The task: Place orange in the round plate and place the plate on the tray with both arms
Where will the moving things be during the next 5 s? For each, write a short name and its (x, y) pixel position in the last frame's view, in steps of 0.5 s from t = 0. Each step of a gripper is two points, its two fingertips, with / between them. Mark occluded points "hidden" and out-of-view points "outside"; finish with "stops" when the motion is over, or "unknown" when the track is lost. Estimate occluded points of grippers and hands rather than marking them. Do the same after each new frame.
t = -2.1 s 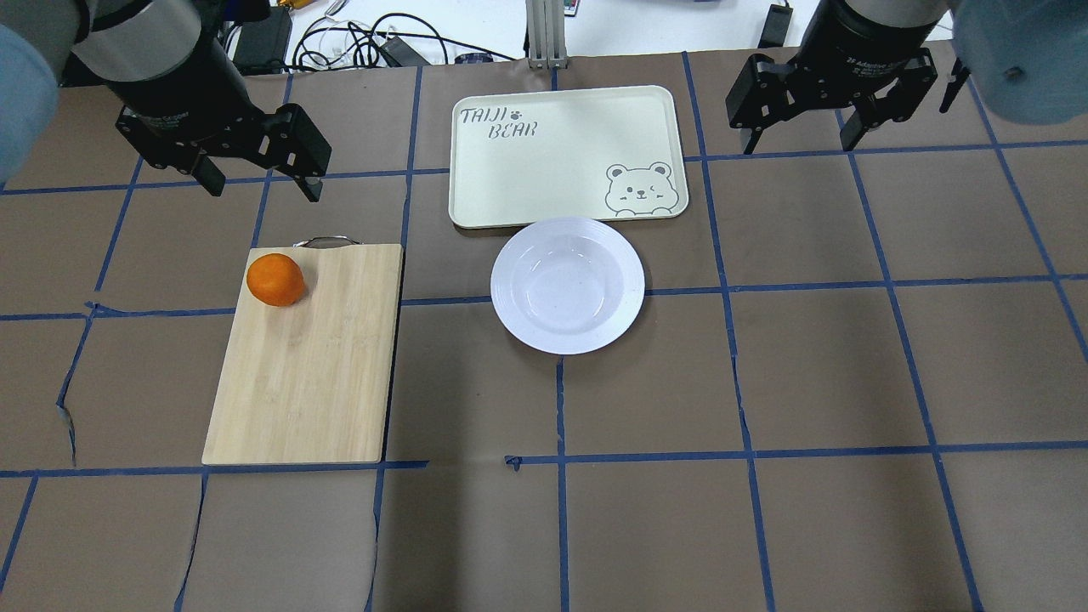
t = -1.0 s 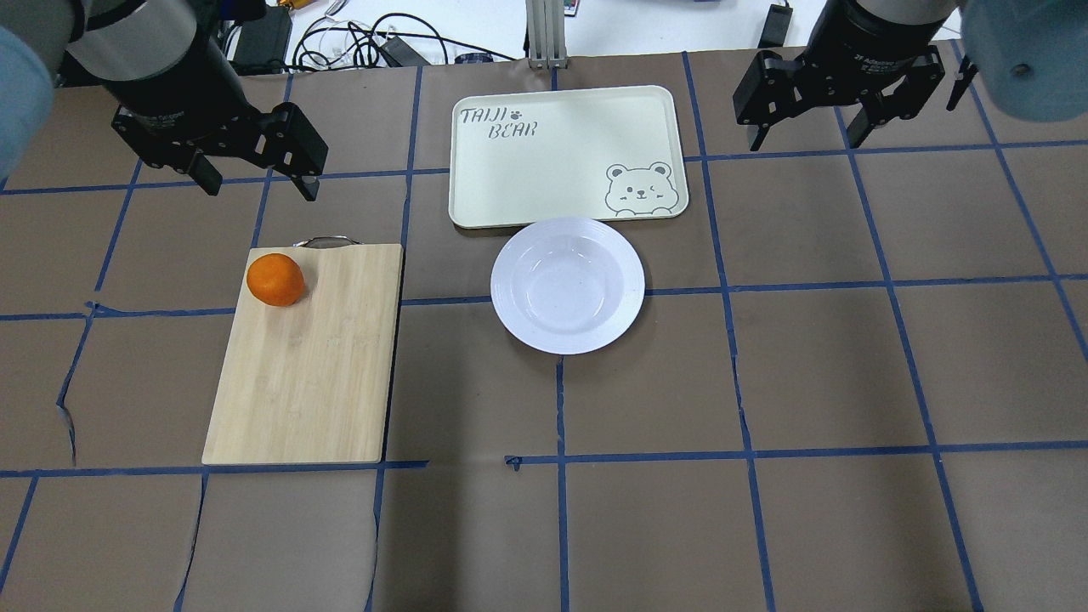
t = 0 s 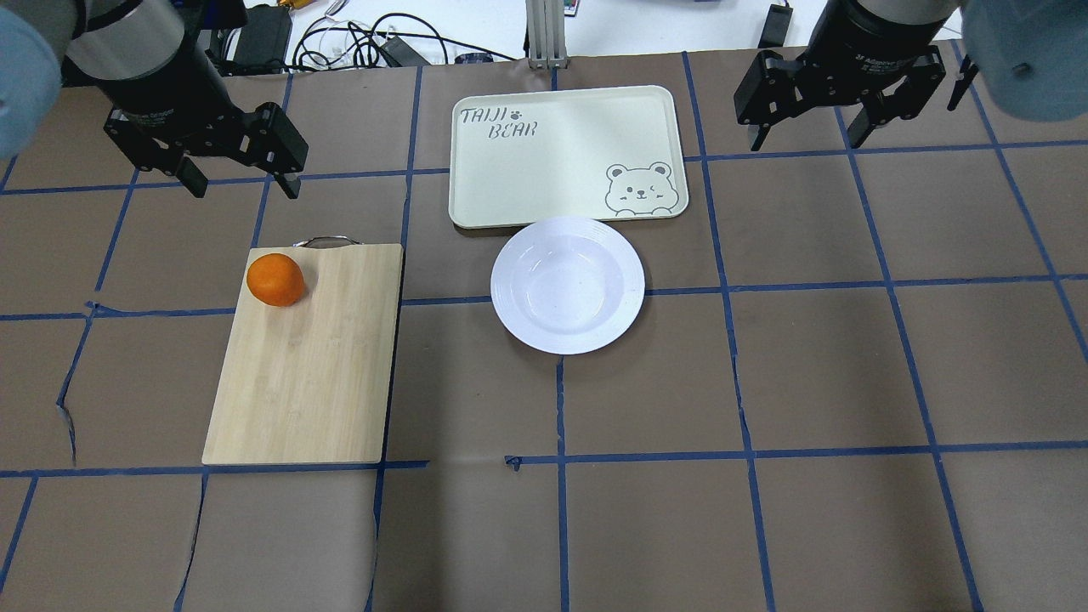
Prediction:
orange: (275, 279) (275, 279) (275, 279) (275, 279) (272, 279) (332, 255) (401, 227) (483, 227) (546, 269) (565, 290) (568, 289)
robot's left gripper: (208, 190)/(293, 191) (244, 196)/(316, 197) (243, 225)/(305, 225) (237, 273)/(296, 276) (246, 285)/(294, 287) (257, 254)/(303, 251) (345, 224)/(391, 209) (470, 241)/(513, 218) (538, 285)/(579, 260) (545, 308)/(587, 284) (514, 259)/(568, 225)

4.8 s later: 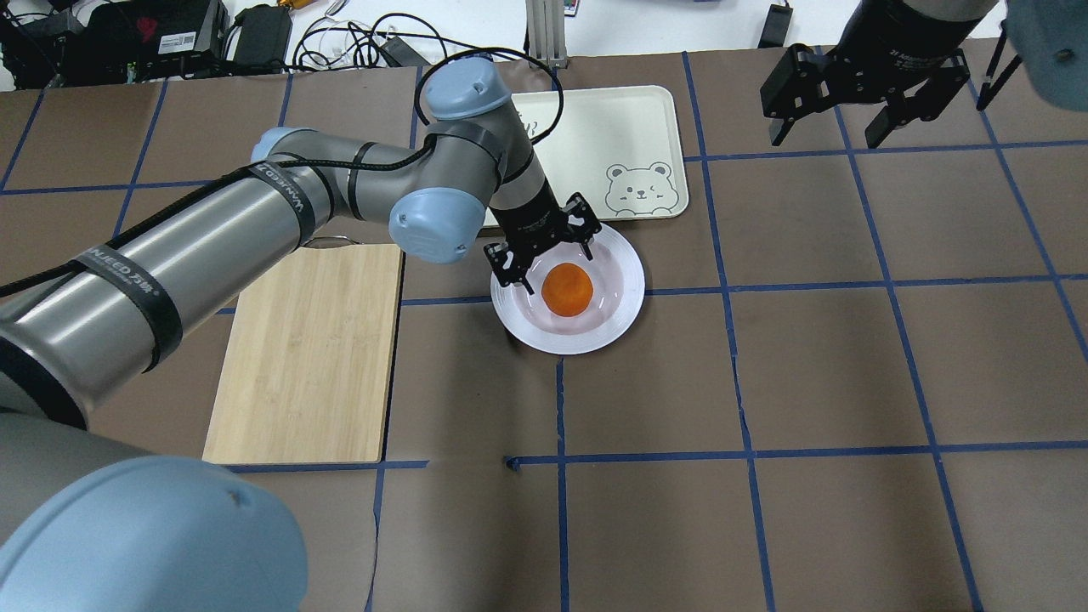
orange: (568, 289) (568, 289) (568, 289) (568, 289) (568, 289) (567, 289) (566, 288) (564, 286) (563, 285) (564, 271) (565, 213)
white round plate: (568, 286) (568, 286) (568, 286) (568, 286) (568, 286) (567, 285) (566, 284) (564, 283) (563, 282) (564, 268) (568, 210)
robot's left gripper: (532, 286)/(585, 254) (438, 215)/(502, 182) (314, 185)/(398, 171) (294, 164)/(379, 160) (292, 182)/(377, 178) stops
robot's right gripper: (776, 138)/(864, 141) (754, 139)/(832, 151) (679, 200)/(734, 220) (635, 236)/(678, 260) (617, 263)/(655, 289) (599, 276)/(638, 301) (600, 284)/(638, 310) (602, 292)/(625, 308) (606, 293)/(617, 301) (610, 287)/(614, 291) (614, 232)/(618, 236)

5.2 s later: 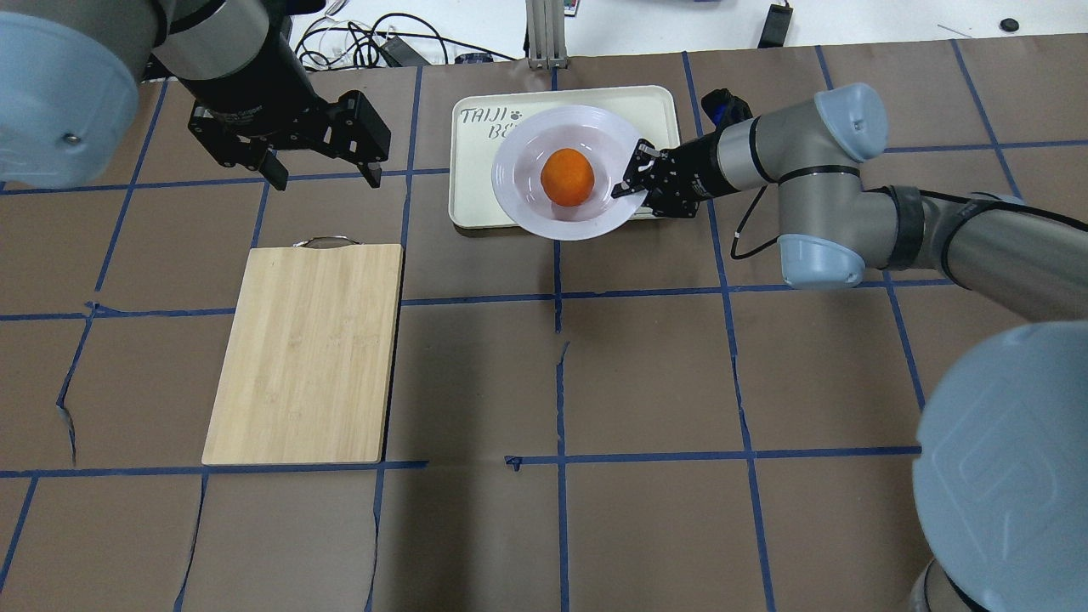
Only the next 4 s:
orange: (566, 177) (572, 143) (573, 130) (556, 136) (582, 142) (600, 144) stops
white round plate: (571, 172) (577, 139) (578, 128) (576, 136) stops
robot's right gripper: (616, 192)/(620, 196) (621, 141)/(625, 145) (618, 143)/(622, 147) (613, 143)/(626, 157) (631, 118)/(669, 148) (695, 107)/(748, 125) (754, 96)/(830, 101) (746, 116)/(833, 113) (750, 139)/(840, 136)

